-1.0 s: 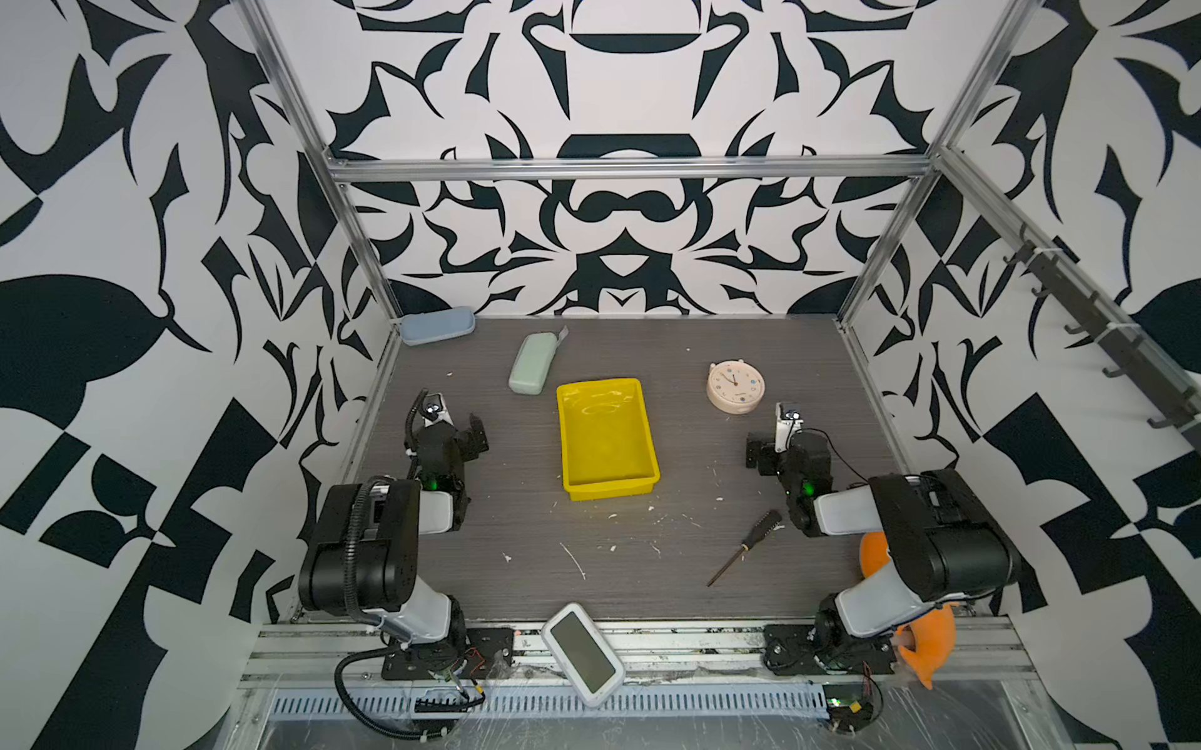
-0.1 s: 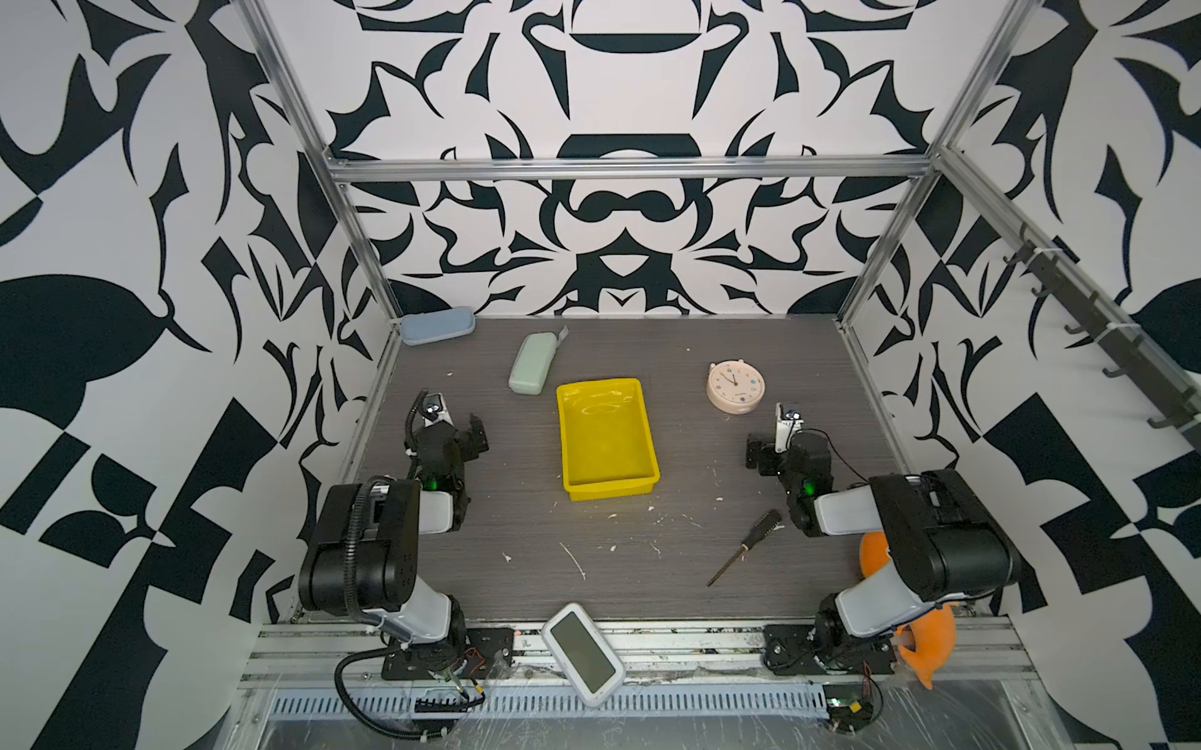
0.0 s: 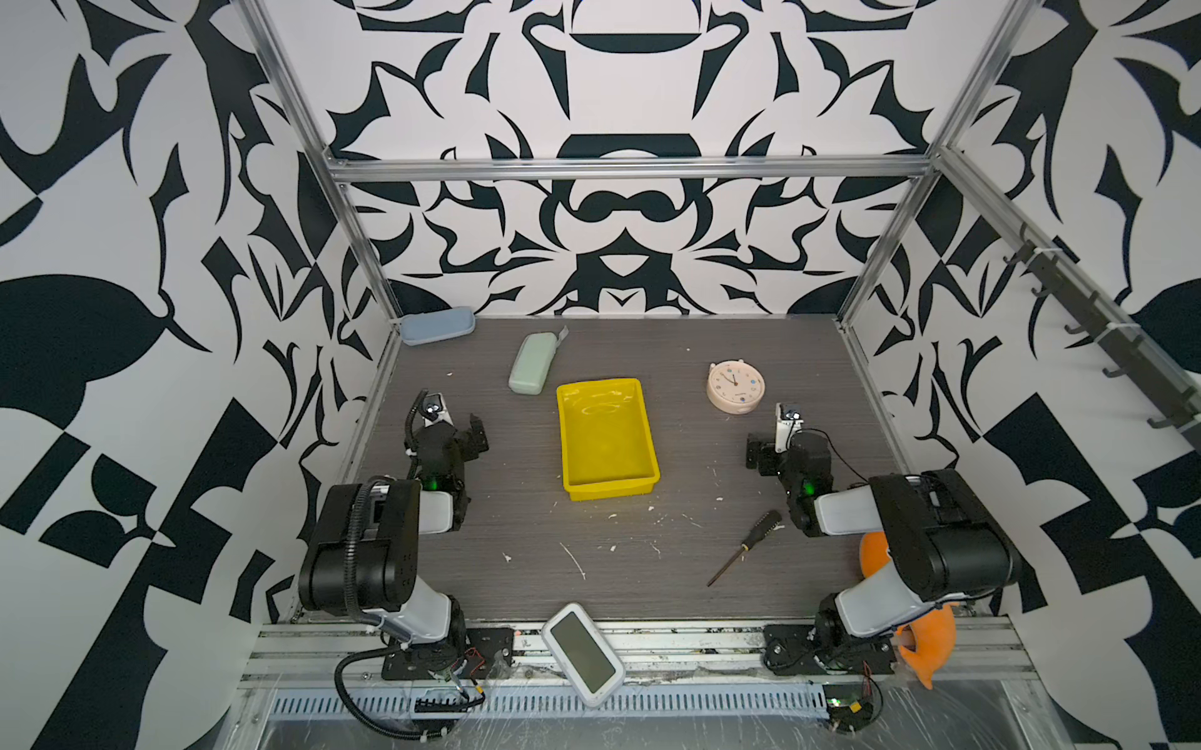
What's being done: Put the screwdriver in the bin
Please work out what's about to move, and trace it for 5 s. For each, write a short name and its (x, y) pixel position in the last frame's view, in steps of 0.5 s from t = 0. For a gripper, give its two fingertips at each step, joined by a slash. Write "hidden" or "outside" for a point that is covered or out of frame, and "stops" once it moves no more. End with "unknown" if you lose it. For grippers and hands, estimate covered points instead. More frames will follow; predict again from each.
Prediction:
left gripper: (447, 418)/(477, 418) (447, 418)/(477, 418) (447, 420)/(477, 420) (461, 385)/(484, 380) (469, 440)/(488, 439) (480, 465)/(498, 472) (475, 463)/(494, 467) (475, 465)/(493, 469) (495, 468)/(505, 479) (528, 467)/(531, 474) (532, 468)/(535, 476)
right gripper: (751, 435)/(777, 435) (751, 435)/(777, 435) (751, 435)/(777, 435) (754, 423)/(780, 423) (774, 429)/(796, 428) (771, 486)/(792, 470) (757, 505)/(780, 525) (754, 517)/(775, 536) (754, 522)/(769, 535) (754, 522)/(766, 533) (753, 502)/(764, 510)

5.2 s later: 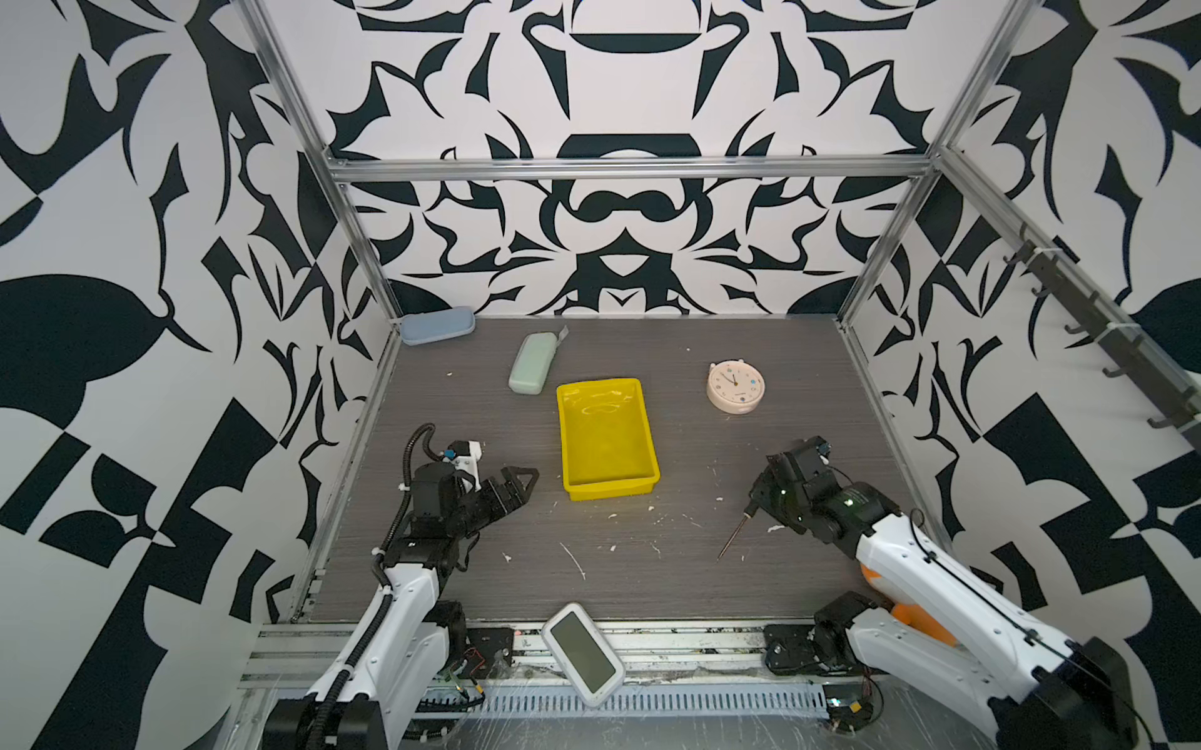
black-handled screwdriver: (745, 517) (690, 462) (625, 446) (604, 439) stops
left gripper: (533, 469)/(537, 476) (531, 467)/(535, 474) (527, 463)/(533, 471) (527, 465)/(531, 472) (525, 465)/(531, 472) (525, 465)/(531, 472) (525, 465)/(531, 472) (524, 463)/(529, 471) (524, 465)/(530, 473) (525, 466)/(530, 474) (494, 443)/(508, 446)
right gripper: (753, 495)/(764, 502) (692, 436)/(703, 441) (627, 419)/(638, 425) (606, 413)/(618, 419) (603, 411)/(618, 419) (620, 398)/(642, 416) (679, 385)/(690, 417) (712, 439)/(735, 442) (752, 441)/(777, 439) (752, 432)/(778, 430) (763, 435)/(787, 434)

